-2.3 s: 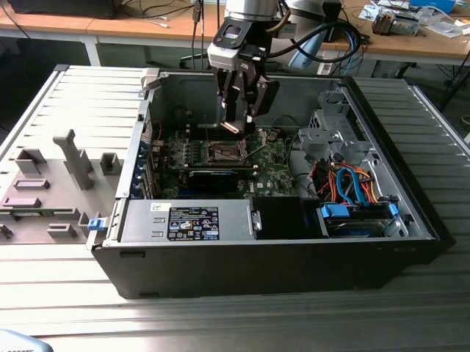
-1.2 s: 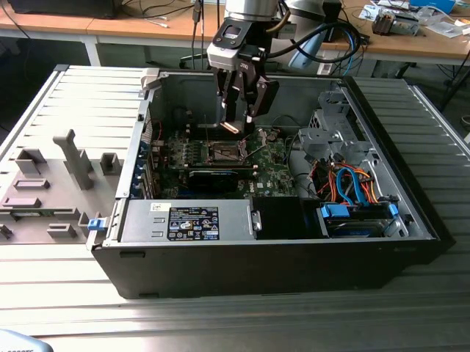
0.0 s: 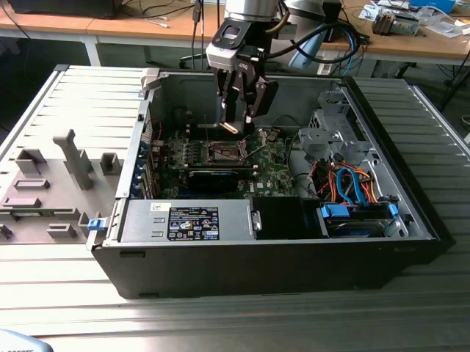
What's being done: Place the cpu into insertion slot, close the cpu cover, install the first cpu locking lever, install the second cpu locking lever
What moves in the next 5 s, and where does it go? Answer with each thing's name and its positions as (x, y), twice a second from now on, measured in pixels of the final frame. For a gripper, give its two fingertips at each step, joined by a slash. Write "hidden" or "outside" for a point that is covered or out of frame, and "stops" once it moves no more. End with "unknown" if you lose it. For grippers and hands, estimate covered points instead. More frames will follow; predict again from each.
cpu chip: (233, 125) (232, 122) (231, 120) (231, 118) (231, 118) (231, 116) (232, 115) stops
gripper: (246, 135)/(231, 125) (244, 133)/(230, 122) (243, 129)/(230, 117) (241, 128)/(230, 116) (241, 129)/(230, 116) (241, 125)/(230, 111) (242, 125)/(231, 112) stops

